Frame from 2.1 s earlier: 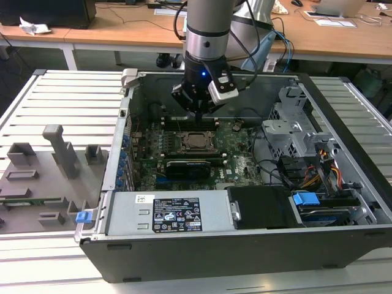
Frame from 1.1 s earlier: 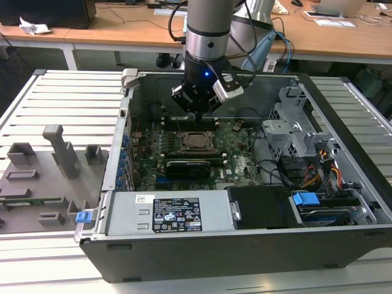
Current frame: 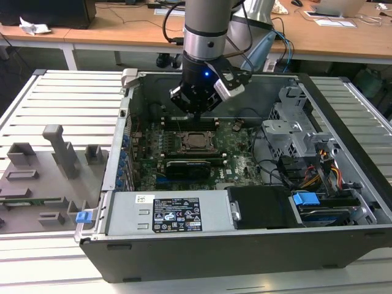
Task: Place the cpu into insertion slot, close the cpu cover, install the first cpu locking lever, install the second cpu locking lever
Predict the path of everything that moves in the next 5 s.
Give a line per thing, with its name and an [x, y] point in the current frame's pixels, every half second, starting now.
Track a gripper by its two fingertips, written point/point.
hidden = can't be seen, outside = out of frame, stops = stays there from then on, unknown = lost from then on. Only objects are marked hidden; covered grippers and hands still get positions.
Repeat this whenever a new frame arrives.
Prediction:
gripper: [195, 125]/[195, 125] [190, 125]/[190, 125] [186, 125]/[186, 125] [184, 125]/[183, 125] [180, 125]/[180, 125] [178, 125]/[178, 125] [176, 125]/[176, 125] [174, 125]/[174, 125] [174, 125]/[174, 125] stops

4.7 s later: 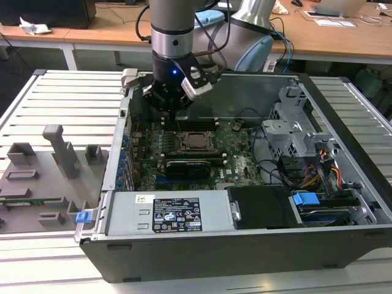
metal CPU locking lever: [178, 125] [178, 125] [178, 125] [179, 125] [183, 124] [186, 124] [188, 125] [190, 126] [192, 126] stops
gripper: [172, 123]/[172, 123] [171, 122]/[171, 122] [171, 120]/[171, 120] [172, 119]/[172, 119] [180, 119]/[180, 119] [188, 120]/[188, 120] [193, 120]/[192, 120] [193, 120]/[192, 120] [194, 121]/[194, 121] [194, 122]/[194, 122] [195, 124]/[195, 124]

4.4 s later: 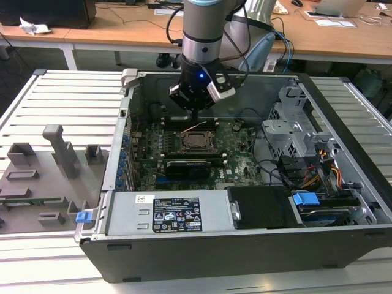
gripper: [194, 121]/[194, 121] [195, 124]/[195, 124] [196, 125]/[196, 125] [197, 125]/[196, 125] [198, 125]/[198, 125] [199, 126]/[199, 126] [201, 126]/[201, 126] [201, 127]/[201, 127] stops

